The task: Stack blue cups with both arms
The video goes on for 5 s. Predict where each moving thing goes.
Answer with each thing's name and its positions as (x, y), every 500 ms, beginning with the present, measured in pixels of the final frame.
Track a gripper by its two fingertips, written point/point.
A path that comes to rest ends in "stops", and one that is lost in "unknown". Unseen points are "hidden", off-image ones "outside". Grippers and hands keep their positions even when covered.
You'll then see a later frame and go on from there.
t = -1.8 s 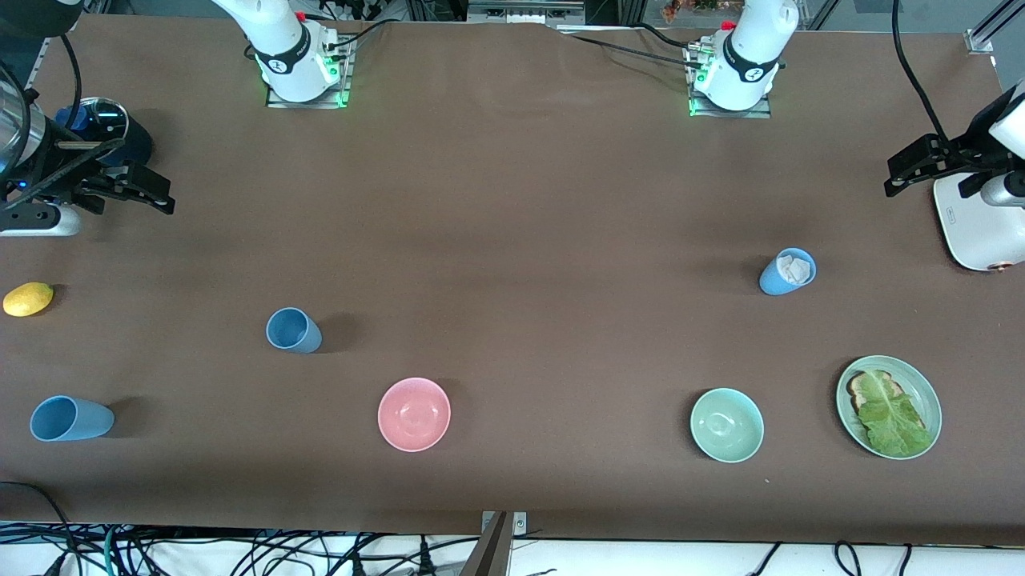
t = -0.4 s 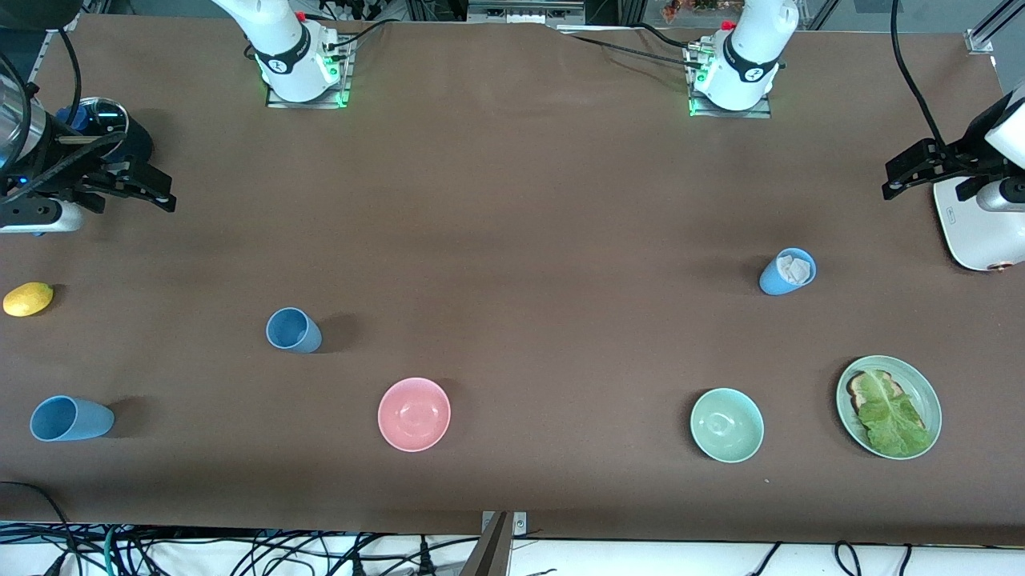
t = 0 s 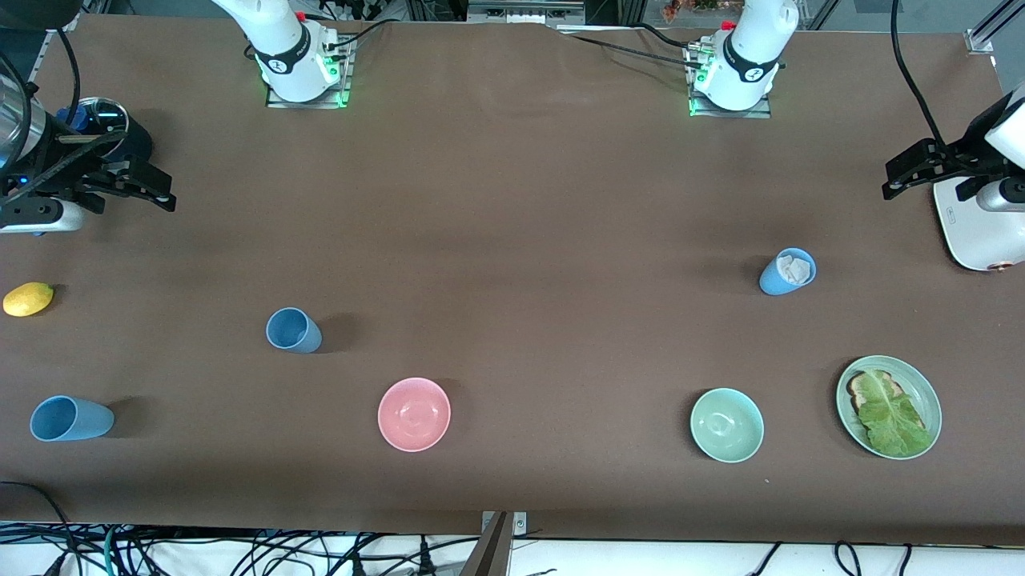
robot's left gripper: (887, 192)/(956, 193) (887, 192)/(956, 193) (887, 192)/(956, 193) (887, 192)/(956, 193) (888, 193)/(957, 193) (891, 193)/(960, 193) (879, 202)/(945, 205) (864, 246)/(920, 255) (864, 281)/(914, 286) (840, 282)/(886, 284) (818, 276)/(863, 278)

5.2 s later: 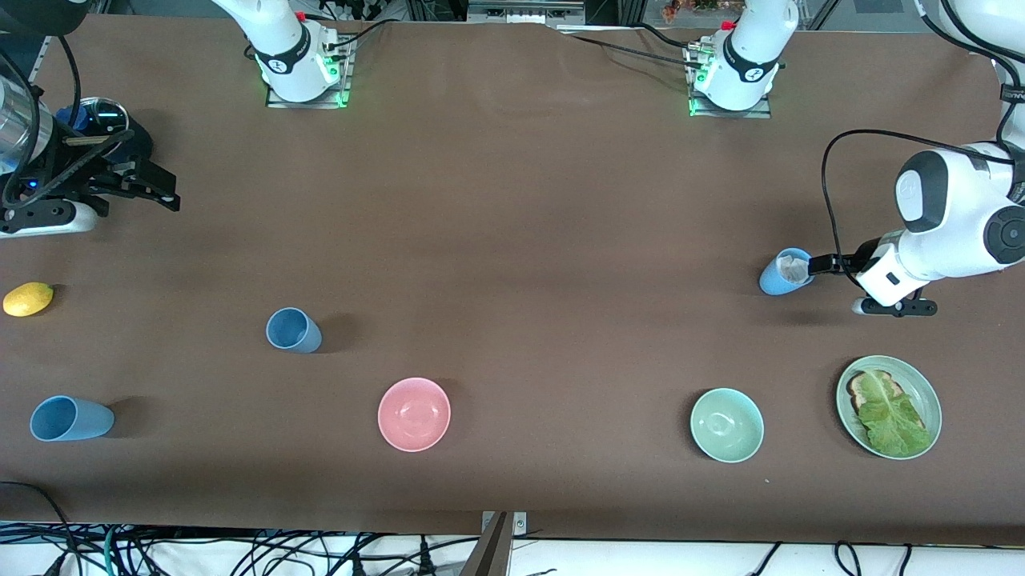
blue cup with white contents: (786, 272) (786, 272) (786, 271) (786, 271) (749, 266) (678, 258) (602, 251) (557, 254) stops
robot's left gripper: (813, 270)/(856, 272) (803, 264)/(846, 266) (797, 263)/(838, 265) (805, 265)/(819, 266) (807, 268)/(810, 268) (748, 263)/(751, 263) (614, 241)/(617, 241) (569, 247)/(571, 247) (564, 257)/(577, 255) (559, 268)/(601, 260) (653, 299)/(699, 290)
robot's right gripper: (109, 210)/(175, 205) (110, 210)/(175, 205) (111, 211)/(176, 206) (113, 212)/(177, 208) (113, 212)/(178, 208) (113, 212)/(177, 208) (114, 213)/(178, 209) (130, 242)/(192, 237) (163, 288)/(219, 284) (207, 321)/(257, 317) (223, 327)/(270, 324)

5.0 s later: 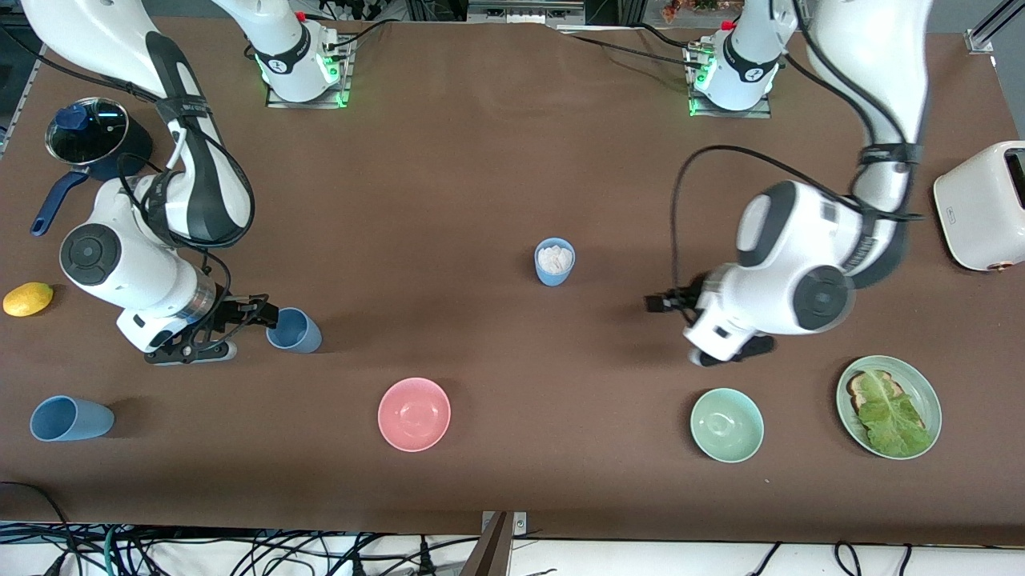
empty blue cup: (293, 330) (293, 330) (300, 325) (306, 320) (348, 300) (440, 261) (512, 241) (569, 226) (564, 236) (559, 245) (558, 248)
robot's left gripper: (653, 299)/(699, 290) (771, 317)/(815, 302) (828, 312)/(877, 299) (871, 294)/(925, 279) (900, 250)/(959, 235) (889, 207)/(955, 201) (887, 194)/(955, 191) (877, 191)/(945, 190) (880, 193)/(948, 191) (881, 194)/(949, 191) (892, 194)/(960, 191)
robot's right gripper: (223, 327)/(270, 324) (238, 335)/(281, 332) (259, 332)/(278, 331) (271, 333)/(274, 333) (312, 303)/(315, 303) (418, 258)/(421, 258) (513, 213)/(515, 213) (547, 219)/(549, 219) (543, 225)/(545, 226) (538, 231)/(540, 232) (538, 235)/(541, 236)

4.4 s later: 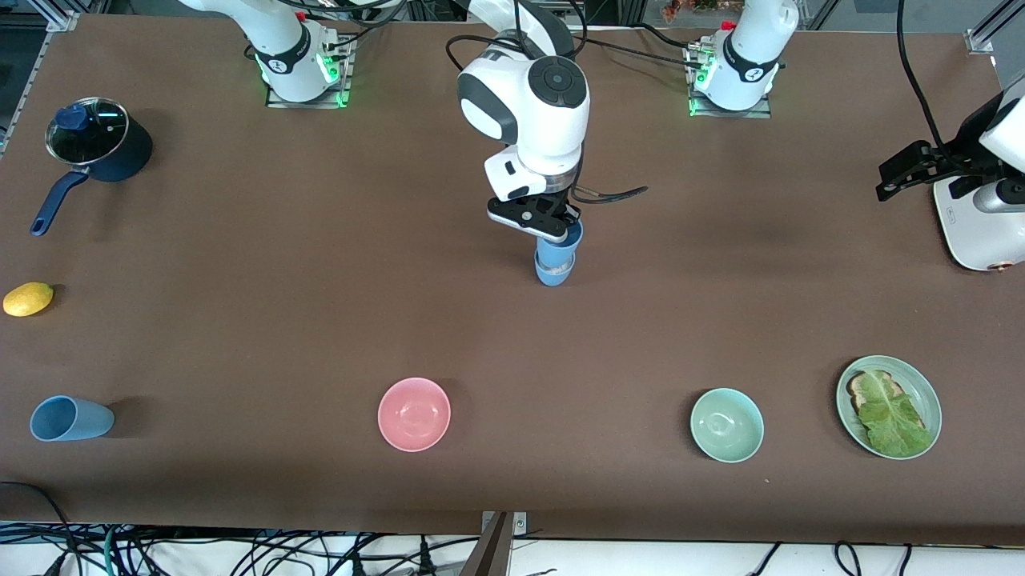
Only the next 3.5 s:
robot's right gripper: (537, 230)/(540, 231) (538, 235)/(541, 236) (521, 239)/(544, 248) (413, 251)/(467, 262) (285, 244)/(344, 247) (166, 215)/(230, 212) (114, 202)/(179, 196) (106, 198)/(171, 194)

